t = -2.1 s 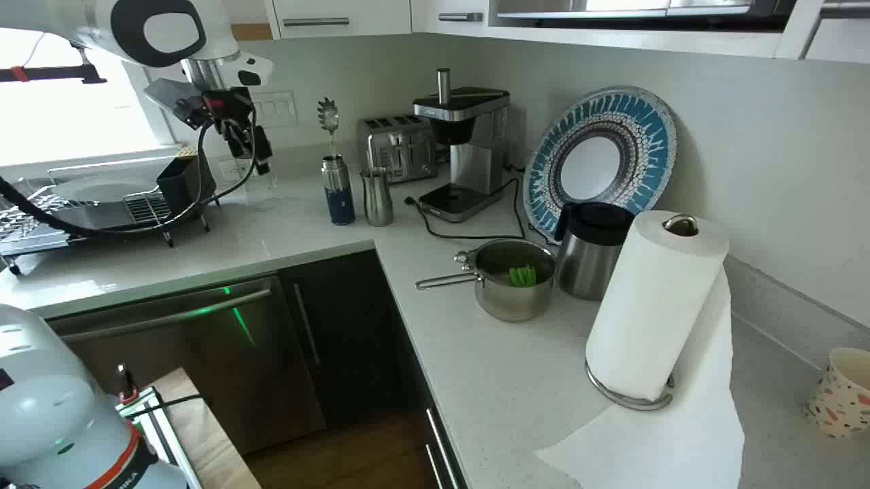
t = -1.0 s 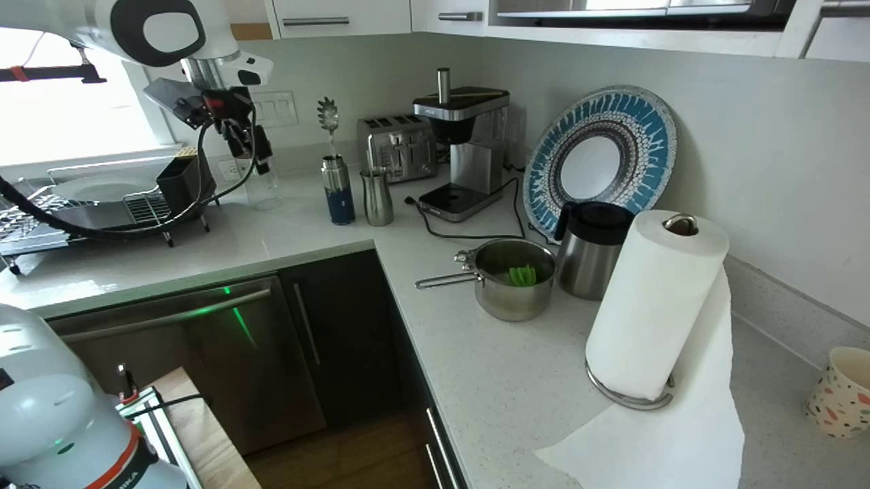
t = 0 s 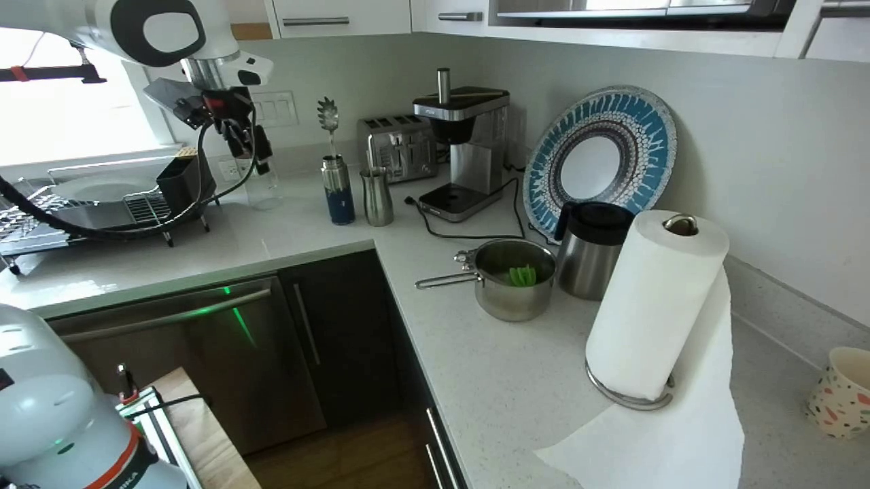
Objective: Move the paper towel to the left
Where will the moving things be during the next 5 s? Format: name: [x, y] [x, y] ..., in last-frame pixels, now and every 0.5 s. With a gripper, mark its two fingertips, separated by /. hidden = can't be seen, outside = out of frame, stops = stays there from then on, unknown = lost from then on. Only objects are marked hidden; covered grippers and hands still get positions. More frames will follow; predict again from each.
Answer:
gripper: [266, 172]/[241, 157] [266, 172]/[241, 157] [266, 172]/[241, 157] [298, 155]/[274, 144] [371, 127]/[346, 116] [408, 141]/[388, 118] [454, 119]/[433, 92] [581, 220]/[556, 173] [620, 239]/[589, 192] [654, 231]/[613, 196] [701, 235]/[655, 205]

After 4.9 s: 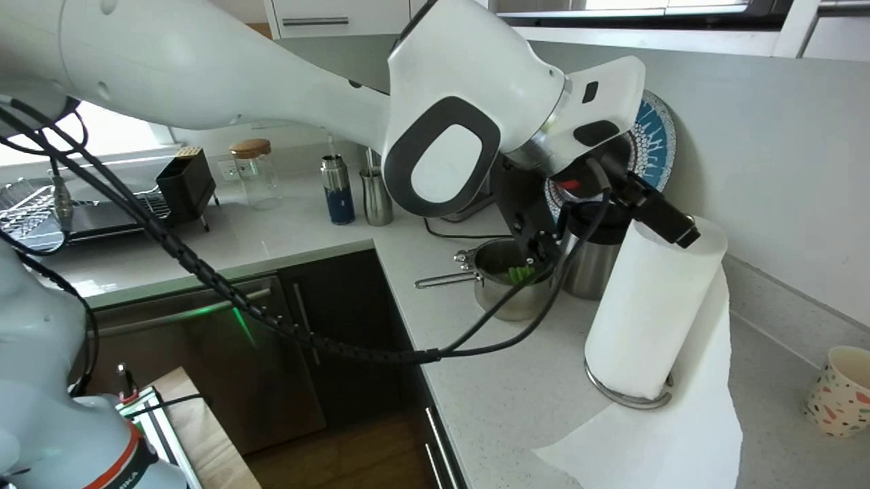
white paper towel roll on holder: [657, 326] [657, 326] [657, 326] [656, 324] [655, 323] [653, 323] [640, 318] [597, 290] [526, 235] [463, 187] [437, 187]
gripper: [689, 239]/[645, 207] [718, 234]/[679, 210] [709, 224]/[679, 207] [696, 213]/[685, 206] [694, 231]/[673, 213] [680, 226]/[676, 222] [653, 213]/[649, 210] [630, 175]/[625, 174] [537, 105]/[533, 104] [455, 67]/[451, 67] [436, 76]/[432, 76]

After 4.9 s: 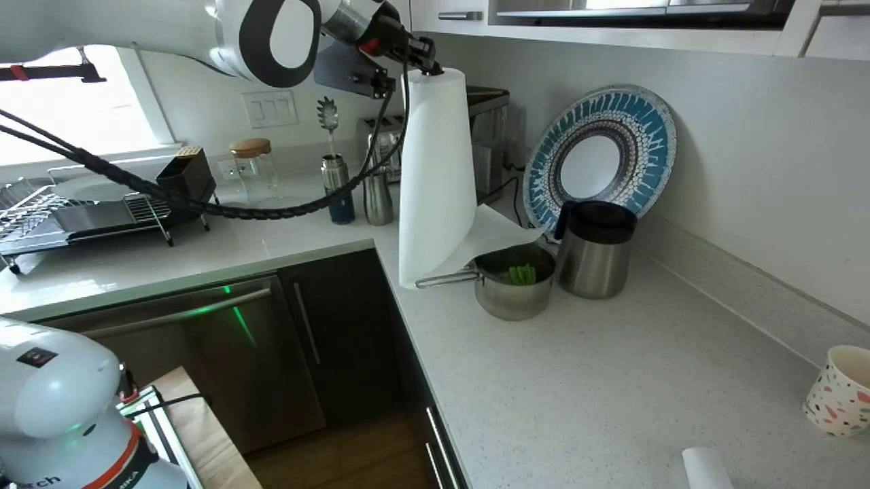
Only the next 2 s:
white paper towel roll on holder: [440, 183] [429, 197] [428, 212] [427, 227] [427, 242]
gripper: [437, 71]/[432, 71] [432, 93]/[427, 91] [432, 130]/[427, 128] [443, 153]/[438, 152] [450, 149]/[425, 143]

